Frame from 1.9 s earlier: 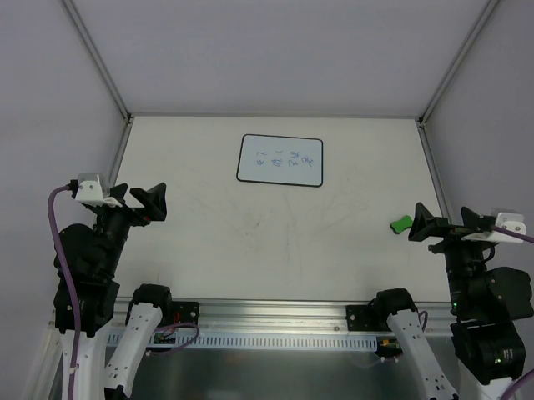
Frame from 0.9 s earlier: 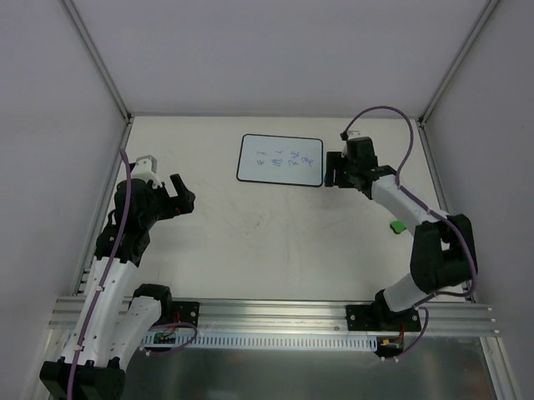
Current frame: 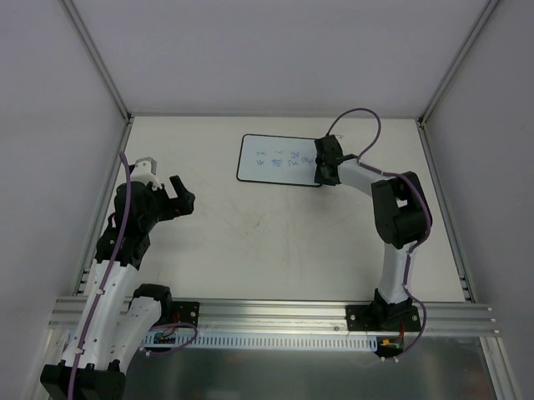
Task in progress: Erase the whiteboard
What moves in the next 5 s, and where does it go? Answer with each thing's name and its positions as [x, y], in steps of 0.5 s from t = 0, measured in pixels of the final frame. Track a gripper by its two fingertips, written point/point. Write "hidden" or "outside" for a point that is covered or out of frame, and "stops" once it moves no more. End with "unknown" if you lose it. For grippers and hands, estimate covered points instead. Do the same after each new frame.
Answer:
black-framed whiteboard: [280, 160] [284, 166] [293, 199] [295, 206] [292, 207] [270, 220] [268, 228] stops
robot's left gripper: [164, 200]/[193, 194] [162, 200]/[191, 195] [161, 199]/[190, 195] [161, 199]/[190, 195] [162, 200]/[191, 195] [174, 204]/[201, 199] [200, 219]/[223, 210] [217, 203]/[232, 198] [228, 197]/[237, 194] [231, 192]/[233, 192] [231, 192]/[232, 192]
robot's right gripper: [320, 180]/[325, 181] [316, 196]/[317, 197] [286, 249]/[291, 248] [324, 193]/[333, 193] [319, 199]/[326, 198] [295, 214]/[297, 213] [299, 215]/[311, 211] [342, 199]/[368, 202] [367, 204]/[395, 215] [378, 207]/[405, 221] [386, 221]/[409, 239]

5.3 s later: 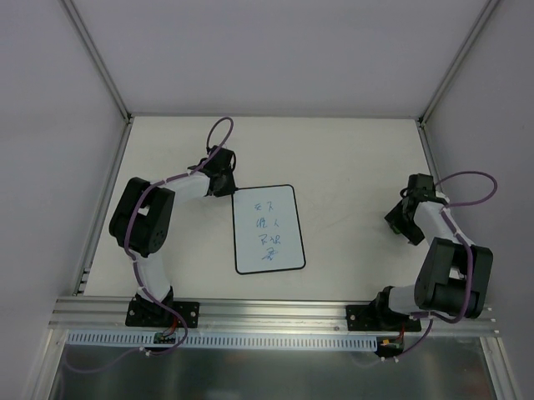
black-framed whiteboard: [268, 229] [268, 229] [268, 229] [268, 229] [268, 228] [267, 228] [268, 229] [273, 229] [277, 227] [279, 226] [283, 225]
green eraser: [401, 224] [401, 224] [401, 224] [399, 223] [364, 208] [301, 195] [277, 203] [279, 204] [283, 203] [279, 201] [286, 198]
robot's left gripper: [232, 192]/[232, 191] [232, 191]/[232, 191] [232, 191]/[232, 191] [232, 191]/[232, 191] [232, 190]/[233, 190] [233, 190]/[234, 189] [236, 190]/[237, 190] [228, 206]/[237, 204] [244, 219]/[249, 219] [248, 217]/[249, 217] [249, 218]/[250, 217]
robot's right gripper: [393, 226]/[410, 240] [398, 217]/[413, 231] [399, 218]/[408, 226] [400, 220]/[406, 226] [364, 201]/[371, 205] [294, 196]/[301, 196] [269, 202]/[275, 201] [279, 202]/[286, 202] [281, 201]/[287, 201] [281, 200]/[288, 200] [273, 199]/[280, 198]

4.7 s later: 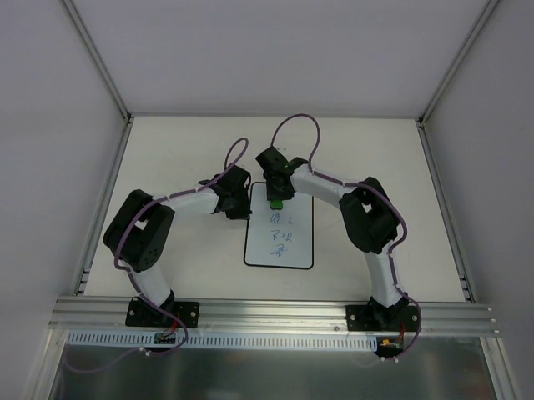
black-framed whiteboard: [280, 225] [285, 224] [287, 224] [287, 224] [287, 224] [287, 224] [288, 224] [290, 225] stops
green eraser: [276, 200] [292, 197] [286, 198] [292, 203] [301, 212] [279, 219] [294, 220] [292, 229] [309, 239] [302, 243] [294, 249]
robot's left gripper: [248, 218]/[249, 217] [251, 217]/[252, 217] [254, 217]/[255, 217] [254, 217]/[255, 217] [254, 216]/[255, 216] [255, 216]/[256, 216] [256, 216]/[257, 216] [257, 216]/[258, 216] stops
robot's right gripper: [273, 199]/[280, 199] [284, 198]/[291, 198] [288, 196]/[294, 196] [275, 199]/[282, 199] [298, 210]/[305, 210] [280, 216]/[286, 215] [305, 219]/[312, 219] [278, 226]/[285, 226] [306, 236]/[313, 237] [278, 237]/[285, 237] [306, 249]/[313, 250]

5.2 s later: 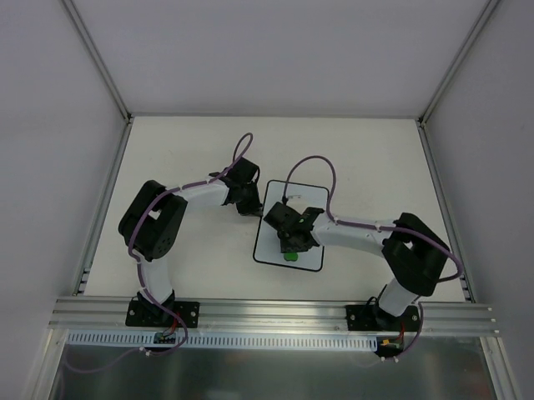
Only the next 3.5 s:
green eraser: [290, 251] [276, 249] [301, 236] [377, 215] [388, 218] stops
robot's left gripper: [261, 215]/[262, 215] [262, 214]/[262, 214] [263, 214]/[264, 214] [263, 214]/[264, 214] [254, 214]/[264, 211] [224, 180]/[254, 177] [139, 154]/[176, 153] [111, 170]/[150, 168]
robot's right gripper: [287, 249]/[294, 248] [273, 247]/[280, 246] [290, 234]/[297, 234] [375, 206]/[381, 210] [383, 213]/[395, 222] [413, 174]/[442, 192] [454, 188]/[500, 205] [447, 201]/[495, 213]

